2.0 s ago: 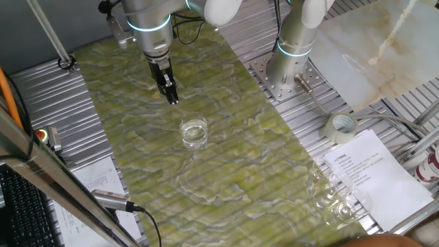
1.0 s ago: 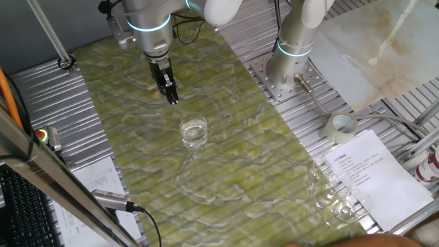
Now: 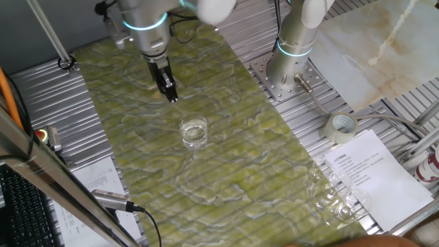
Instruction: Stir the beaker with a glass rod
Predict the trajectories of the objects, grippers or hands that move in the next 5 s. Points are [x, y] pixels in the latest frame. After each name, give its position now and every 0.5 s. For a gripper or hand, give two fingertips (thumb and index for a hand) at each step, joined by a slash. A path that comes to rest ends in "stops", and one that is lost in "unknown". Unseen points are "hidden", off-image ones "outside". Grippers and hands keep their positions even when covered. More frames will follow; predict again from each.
gripper: [171, 101]/[160, 84] [168, 97]/[164, 91] [167, 94]/[167, 94] stops

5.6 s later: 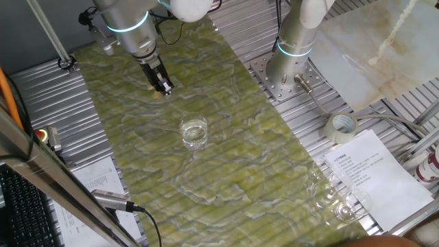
human hand: outside outside outside outside outside [388, 220]/[388, 217] [389, 221]/[387, 218] [389, 223]/[386, 219] [383, 229]/[383, 222] [378, 231]/[383, 227] [374, 233]/[383, 231]
gripper: [166, 95]/[166, 95] [158, 100]/[158, 100] [150, 107]/[150, 107] [147, 110]/[147, 110] [147, 110]/[147, 110] [147, 111]/[147, 111] [146, 111]/[146, 111] [141, 112]/[141, 112] [131, 117]/[131, 117] [134, 115]/[134, 115] [138, 116]/[137, 115]

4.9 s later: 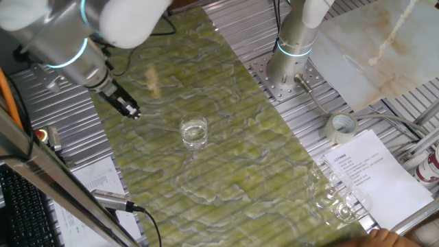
gripper: [137, 116]/[136, 115] [144, 116]/[140, 113] [152, 118]/[148, 115] [154, 121]/[149, 119] [156, 125]/[151, 122] [156, 126]/[151, 123] [156, 128]/[151, 125] stops

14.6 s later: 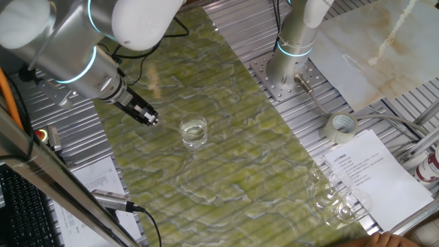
gripper: [155, 122]/[153, 121] [154, 121]/[153, 120] [155, 119]/[153, 118] [153, 115]/[152, 114] [153, 114]/[152, 113] stops

